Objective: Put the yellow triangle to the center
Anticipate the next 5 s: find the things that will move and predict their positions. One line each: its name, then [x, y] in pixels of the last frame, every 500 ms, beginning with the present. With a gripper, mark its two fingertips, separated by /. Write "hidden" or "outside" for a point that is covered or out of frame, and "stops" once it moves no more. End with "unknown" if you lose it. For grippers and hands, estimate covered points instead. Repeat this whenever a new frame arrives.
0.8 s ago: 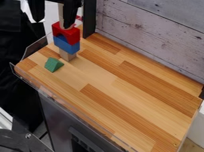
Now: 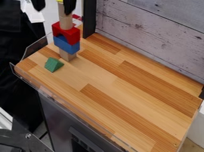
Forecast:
yellow triangular block: [64, 0] [64, 0] [64, 0] [64, 0] [64, 0] [64, 0] [64, 0] hidden hidden [119, 51] [127, 65]
black robot gripper: [39, 11]/[67, 15] outside outside outside outside outside [51, 1]/[69, 2] outside outside [107, 56]/[124, 60] [116, 70]/[131, 76]

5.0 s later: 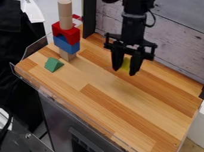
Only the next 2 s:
yellow triangular block: [127, 65] [121, 75] [118, 84] [119, 86] [119, 86]
black robot gripper: [116, 70]/[131, 76] [110, 80]/[125, 86] [107, 88]/[121, 94] [101, 82]/[123, 89] [90, 54]/[116, 62]

